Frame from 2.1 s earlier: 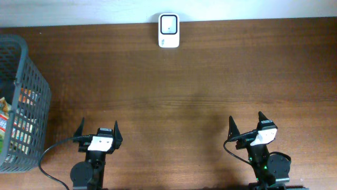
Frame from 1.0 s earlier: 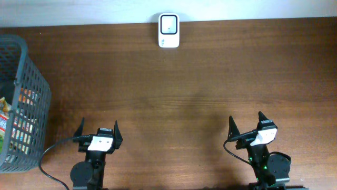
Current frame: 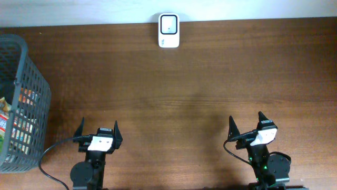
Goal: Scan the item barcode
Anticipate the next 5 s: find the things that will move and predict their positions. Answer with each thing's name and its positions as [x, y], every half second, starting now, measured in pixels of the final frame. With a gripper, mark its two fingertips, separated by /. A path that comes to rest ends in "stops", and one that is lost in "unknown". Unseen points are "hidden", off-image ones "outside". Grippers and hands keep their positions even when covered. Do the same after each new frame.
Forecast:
yellow snack bag: [4, 117] [4, 117] [4, 117] [4, 117] [4, 117] [4, 117] [22, 115] [68, 109] [114, 103] [143, 100] [148, 101]
left gripper: [83, 118]/[116, 121] [82, 115]/[116, 118] [38, 69]/[102, 77] [61, 27]/[85, 25] outside outside [19, 113]/[30, 116] [64, 106]/[76, 107] [109, 98]/[123, 99] [136, 94]/[151, 94] outside

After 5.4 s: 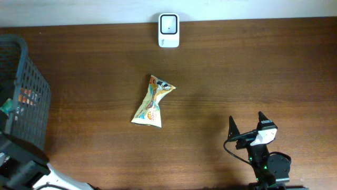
green drink carton: hidden hidden hidden hidden [88, 65] [122, 94] [128, 100] stops
left gripper: outside outside outside outside [87, 59]/[88, 80] [117, 93]/[128, 97] [55, 30]/[66, 50] [8, 72]/[16, 85] [3, 98]/[12, 108] [3, 101]/[12, 111] [1, 54]/[8, 65]

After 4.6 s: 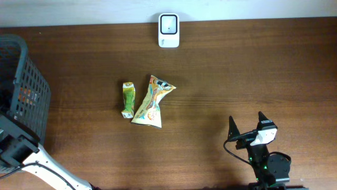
teal tissue pack: hidden hidden [171, 61] [184, 105] stops
orange tissue pack: [28, 97] [28, 97] [28, 97] [28, 97] [28, 97] [28, 97] [36, 76] [44, 56] [76, 48] [184, 86] [201, 114]
left gripper: [3, 101]/[12, 111] [1, 42]/[7, 54] [172, 52]/[168, 71] [179, 101]/[192, 109] [29, 3]/[42, 25] [11, 87]/[17, 100] [23, 65]/[30, 80] [36, 43]/[42, 59] [72, 36]/[80, 50] [179, 83]/[191, 88] [178, 91]/[186, 104]

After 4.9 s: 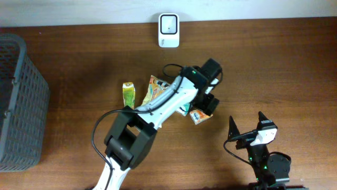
orange tissue pack: [201, 114] [201, 114] [201, 114] [200, 113] [199, 112] [201, 109] [199, 105] [200, 103] [203, 95] [210, 74] [217, 64]
left gripper: [197, 107]/[206, 117] [102, 28]/[102, 51] [87, 29]/[88, 52] [83, 30]/[84, 53] stops
right gripper: [231, 116]/[260, 111] [231, 116]/[260, 111] [220, 123]/[221, 113] [210, 120]/[208, 110] [200, 113]/[203, 106] [207, 111]/[205, 107] [204, 108]/[203, 102] [207, 103]/[205, 98] [206, 98]/[205, 94] [213, 77]/[213, 73] [220, 67]/[220, 64]

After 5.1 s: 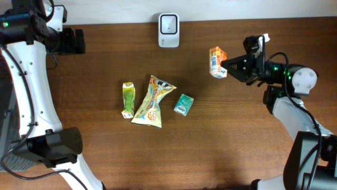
orange tissue pack: [218, 62] [194, 72] [186, 47] [177, 21] [171, 9] [169, 19] [168, 24] hidden [238, 70] [261, 86] [285, 102]
right gripper: [222, 66]/[221, 63] [197, 74]/[197, 72] [187, 49]/[188, 47] [176, 23]/[180, 21] [169, 11]/[174, 10] [168, 21]/[172, 20] [167, 24]/[172, 24] [192, 40]/[195, 37] [241, 70]/[240, 63] [268, 84]/[263, 74] [296, 98]/[286, 85]

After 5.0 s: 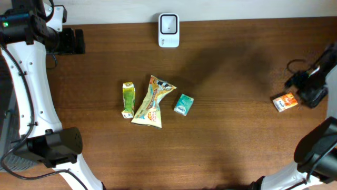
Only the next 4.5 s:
teal tissue pack: [184, 105] [184, 105] [188, 103] [194, 100] [192, 95] [189, 90] [186, 85] [192, 60] [197, 55] hidden
right gripper: [296, 98]/[286, 85] [185, 97]/[182, 91] [187, 110]/[180, 103] [202, 90]/[200, 87] [198, 89]/[196, 86] [194, 87]/[192, 85] [190, 86]/[189, 83] [196, 62]/[196, 59] [200, 57]/[199, 54] [186, 37]/[189, 33]

